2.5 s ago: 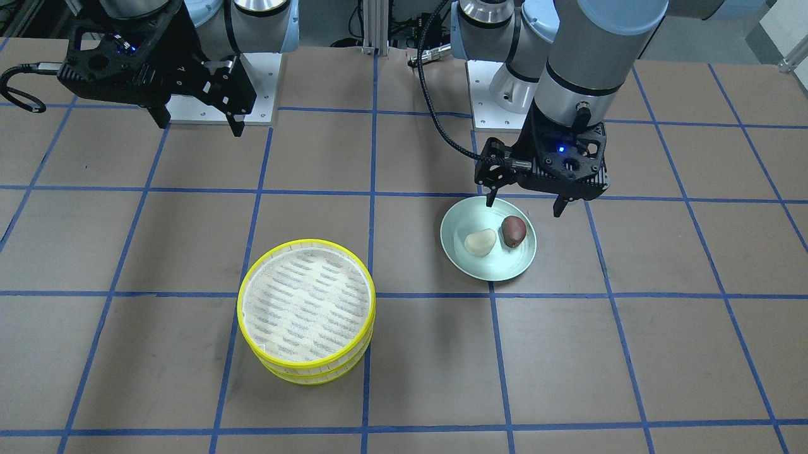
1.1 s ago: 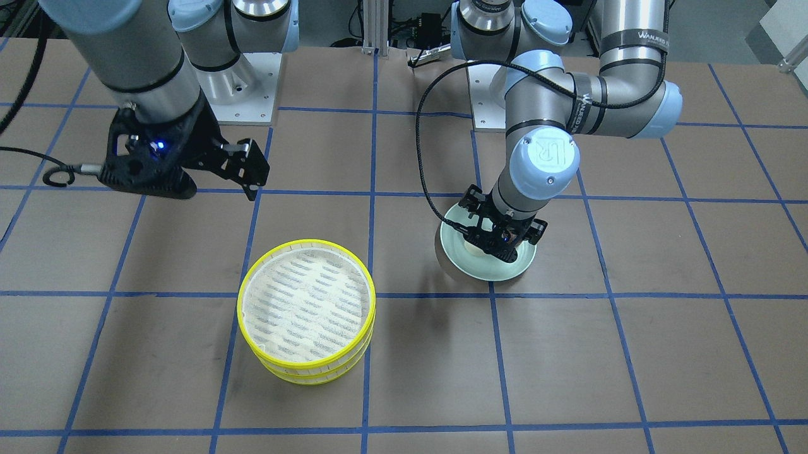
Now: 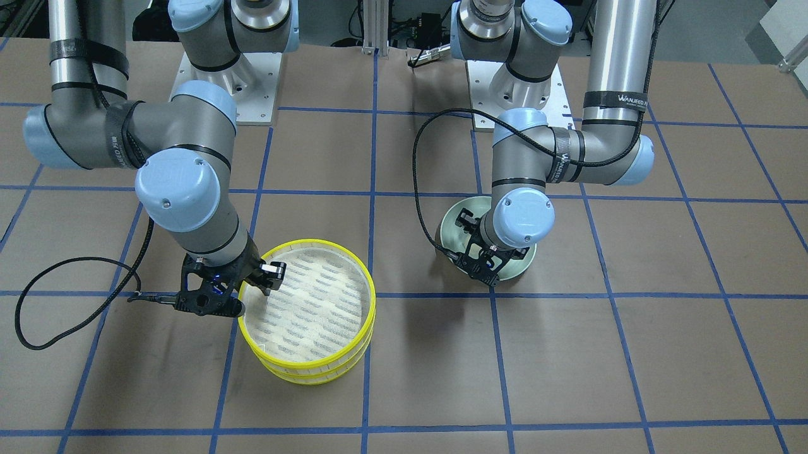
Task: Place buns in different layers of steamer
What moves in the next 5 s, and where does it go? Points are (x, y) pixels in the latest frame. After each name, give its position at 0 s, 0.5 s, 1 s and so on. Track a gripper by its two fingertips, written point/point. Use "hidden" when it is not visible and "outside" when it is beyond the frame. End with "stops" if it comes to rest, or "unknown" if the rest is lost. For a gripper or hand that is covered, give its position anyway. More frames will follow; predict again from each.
yellow-rimmed steamer layer: (307, 306) (285, 305) (264, 303) (235, 300) (205, 296) (174, 292) (187, 293) (212, 296) (244, 297) (295, 297) (317, 297)
robot's left gripper: (488, 246)/(458, 229) (479, 245)/(466, 238) (473, 251)/(465, 248) (445, 254)/(440, 252) (369, 271)/(364, 269) (335, 294)/(331, 292) (343, 304)/(317, 293) (371, 292)/(325, 272) (447, 267)/(401, 246) (513, 249)/(471, 226) (527, 238)/(489, 216)
robot's right gripper: (266, 289)/(237, 287) (250, 289)/(245, 289) (211, 288)/(206, 287) (133, 289)/(128, 288) (101, 289)/(95, 289) (100, 288)/(94, 288) (100, 287)/(94, 287) (113, 287)/(108, 287) (185, 284)/(180, 283) (246, 279)/(241, 278) (254, 283)/(249, 283)

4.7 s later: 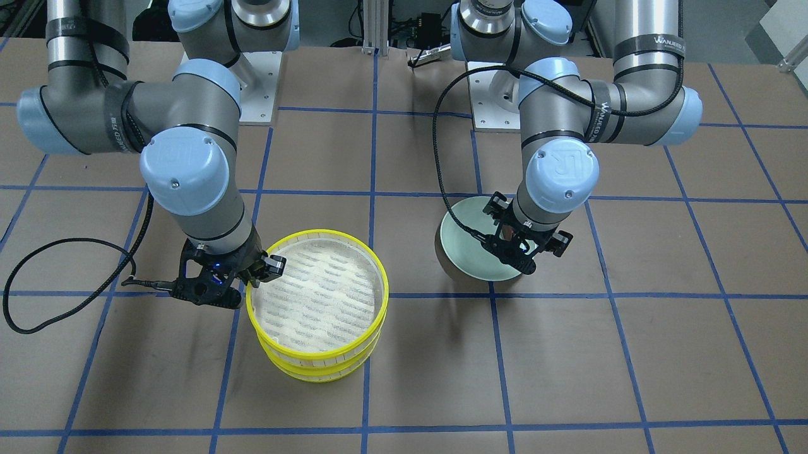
brown bun: hidden hidden hidden hidden hidden hidden (485, 253) (444, 253) (403, 253) (380, 277) (361, 307)
robot's left gripper: (527, 244)/(487, 222) (525, 236)/(488, 214) (520, 235)/(485, 213) (516, 238)/(483, 217) (507, 235)/(489, 223) (501, 234)/(497, 232) (487, 245)/(482, 243) (468, 241)/(465, 239) (417, 246)/(413, 245) (346, 265)/(341, 263) (325, 288)/(319, 285)
robot's right gripper: (253, 281)/(248, 280) (253, 285)/(249, 284) (251, 289)/(247, 288) (247, 291)/(242, 291) (249, 291)/(244, 291) (249, 291)/(245, 290) (251, 290)/(245, 290) (258, 289)/(232, 286) (243, 243)/(183, 237) (219, 183)/(156, 174) (223, 171)/(161, 163)

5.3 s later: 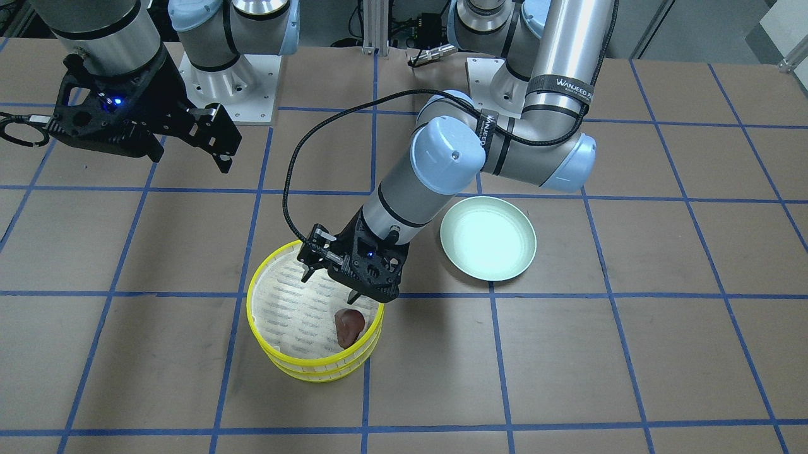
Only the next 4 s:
robot's left gripper: (338, 296)/(304, 280) (358, 293)/(307, 271) (445, 254)/(392, 242) (530, 197)/(474, 192) (553, 171)/(497, 169) stops

